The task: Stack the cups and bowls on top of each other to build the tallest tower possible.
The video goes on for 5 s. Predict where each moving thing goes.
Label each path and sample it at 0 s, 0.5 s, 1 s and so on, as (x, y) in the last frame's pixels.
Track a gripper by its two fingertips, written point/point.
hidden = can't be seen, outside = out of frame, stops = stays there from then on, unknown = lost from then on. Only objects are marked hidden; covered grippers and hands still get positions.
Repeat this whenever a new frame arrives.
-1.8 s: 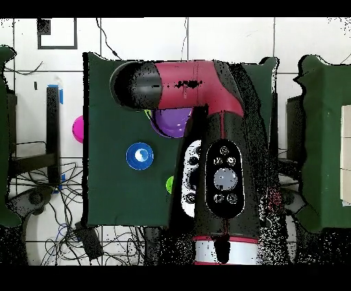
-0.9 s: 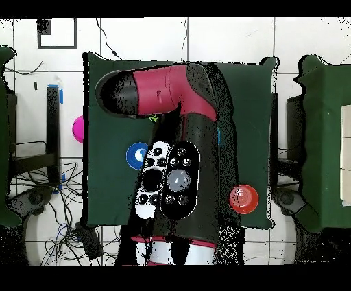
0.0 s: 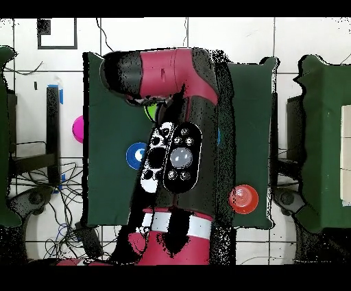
purple bowl: hidden hidden hidden hidden hidden hidden (178, 81) hidden hidden (191, 60) (191, 37)
gripper: (178, 94)/(178, 94) (173, 91)/(173, 91) (169, 87)/(169, 87) (166, 85)/(166, 85) (164, 84)/(165, 85) (159, 77)/(166, 87) (156, 70)/(163, 80) (156, 65)/(163, 75) (158, 65)/(165, 76) (159, 69)/(166, 80) (158, 72)/(165, 83)

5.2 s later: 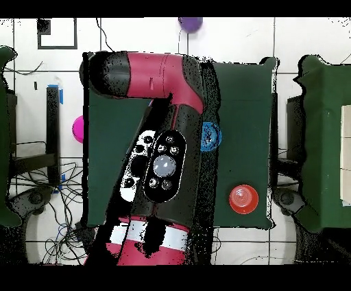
gripper: (158, 72)/(165, 83) (158, 70)/(165, 82) (156, 71)/(163, 83) (139, 76)/(147, 90) (108, 125)/(119, 139) (115, 153)/(128, 164) (128, 147)/(142, 156) (139, 138)/(154, 147) (146, 130)/(166, 136) (154, 132)/(176, 135) (156, 168)/(175, 170)

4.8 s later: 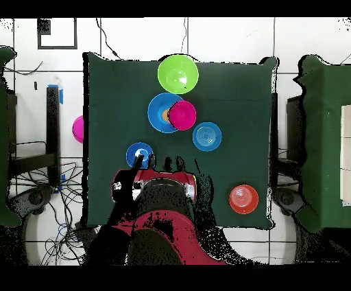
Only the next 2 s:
gripper: (155, 156)/(175, 157) (155, 182)/(174, 182) (139, 233)/(161, 232) (143, 271)/(168, 272) outside

